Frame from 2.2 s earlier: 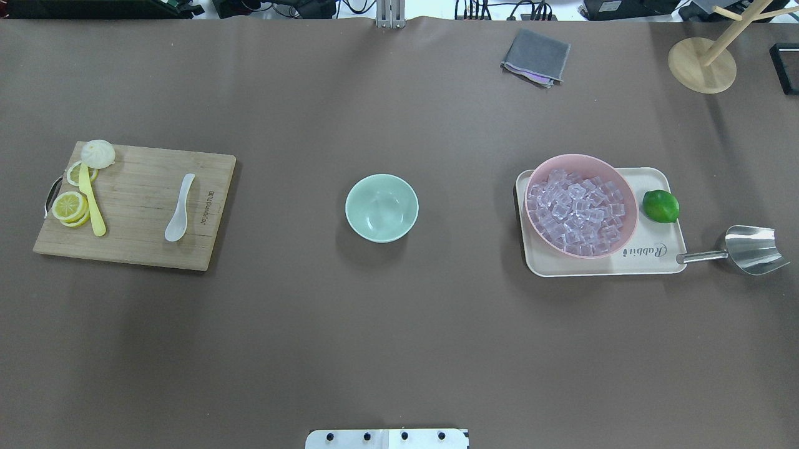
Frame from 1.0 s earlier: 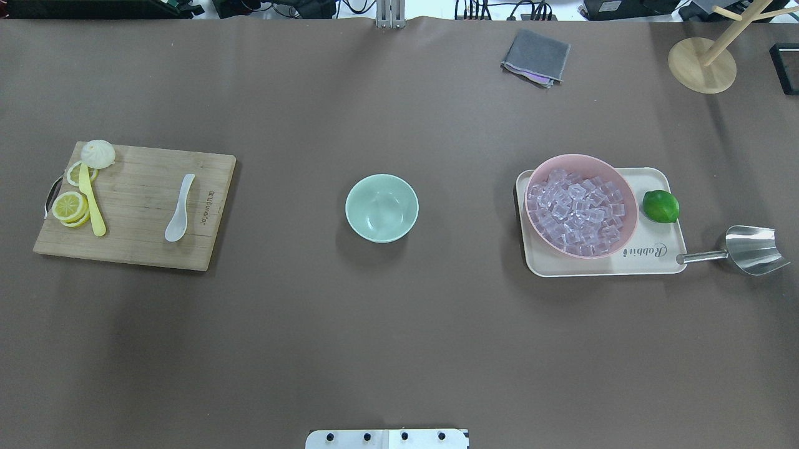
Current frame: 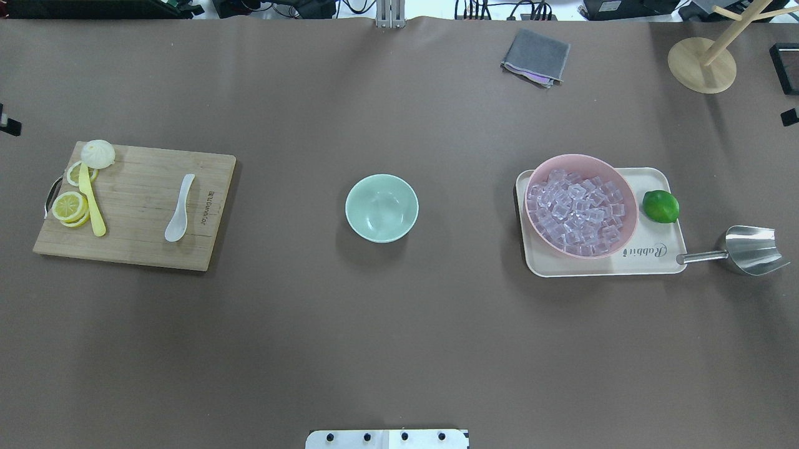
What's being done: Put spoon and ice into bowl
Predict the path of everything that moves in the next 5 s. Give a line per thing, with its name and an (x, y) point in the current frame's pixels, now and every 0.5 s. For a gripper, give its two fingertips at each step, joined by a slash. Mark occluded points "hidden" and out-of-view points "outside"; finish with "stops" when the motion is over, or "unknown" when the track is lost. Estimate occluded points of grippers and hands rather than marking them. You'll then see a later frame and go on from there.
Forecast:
white ceramic spoon: (180, 210) (180, 210) (180, 210) (180, 210) (189, 208) (248, 198) (316, 190) (361, 189) (381, 192) (382, 197) (382, 198)
robot's left gripper: outside/(23, 132) (104, 165)/(148, 161) (159, 191)/(191, 191) (174, 199)/(198, 200) (190, 200)/(198, 200) (242, 182)/(249, 182) (333, 179)/(341, 179) (378, 179)/(386, 179) (380, 176)/(388, 175) (367, 176)/(397, 174) (358, 175)/(402, 172)
robot's right gripper: (791, 119)/outside (679, 134)/(723, 133) (607, 146)/(653, 144) (598, 146)/(644, 144) (597, 146)/(644, 144) (593, 151)/(639, 148) (588, 164)/(634, 160) (585, 169)/(631, 163) (579, 182)/(622, 175) (583, 196)/(616, 188) (586, 210)/(611, 201)

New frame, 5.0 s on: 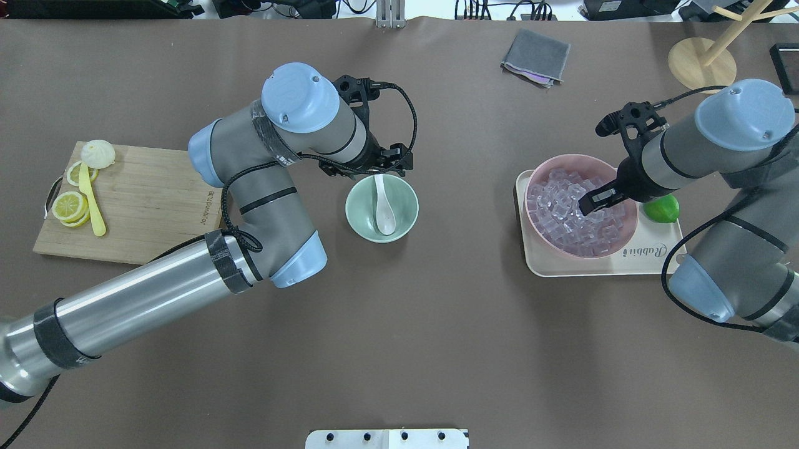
clear ice cube: (587, 217) (587, 217) (587, 217) (560, 201) (527, 181) (441, 179) (392, 207) (376, 228) stops
robot's left gripper: (358, 175)/(402, 172) (358, 174)/(402, 171) (359, 172)/(403, 170) (359, 172)/(403, 169) (340, 160)/(385, 157) (232, 122)/(275, 122) (192, 108)/(236, 108) (190, 120)/(234, 117) (87, 105)/(135, 109) outside outside
robot's right gripper: (586, 209)/(611, 200) (585, 217)/(608, 208) (588, 220)/(607, 212) (593, 218)/(603, 214) (561, 187)/(572, 184) (440, 172)/(452, 172) (383, 195)/(398, 195) (437, 185)/(483, 188) (625, 126)/(670, 120) (793, 116)/outside outside

